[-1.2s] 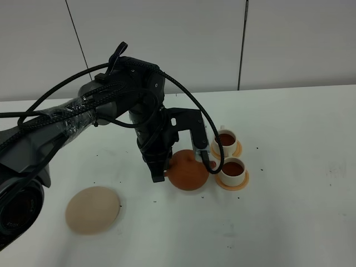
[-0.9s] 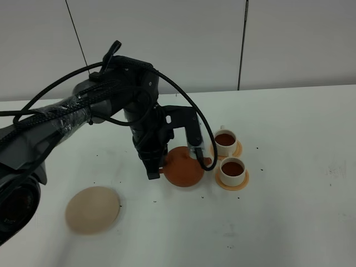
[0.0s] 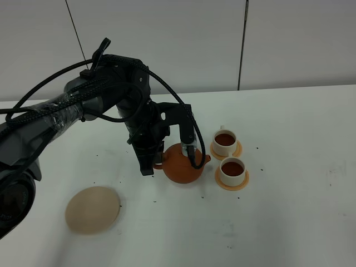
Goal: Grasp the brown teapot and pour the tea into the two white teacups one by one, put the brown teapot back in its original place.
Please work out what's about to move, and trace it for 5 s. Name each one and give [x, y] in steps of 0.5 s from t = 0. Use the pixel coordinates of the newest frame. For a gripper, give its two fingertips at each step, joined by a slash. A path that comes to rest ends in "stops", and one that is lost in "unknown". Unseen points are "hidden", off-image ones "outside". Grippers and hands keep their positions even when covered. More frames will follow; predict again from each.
brown teapot: [182, 163] [170, 150] [159, 137] [146, 125] [120, 144] [95, 175] [88, 197] [89, 205] stops
black robot gripper: [148, 174]/[154, 163] [143, 161]/[143, 153] [138, 149]/[132, 142] [136, 137]/[122, 134] [115, 158]/[96, 157] [95, 193]/[74, 190] [94, 216]/[72, 210] [96, 223]/[72, 216] [97, 221]/[73, 216] [94, 220]/[67, 210] [57, 231]/[36, 218]

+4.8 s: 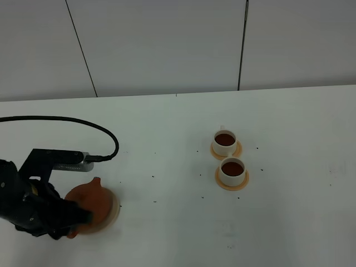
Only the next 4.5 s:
black robot gripper: [89, 218]/[62, 206] [11, 250]/[0, 235] outside outside outside outside outside outside outside outside

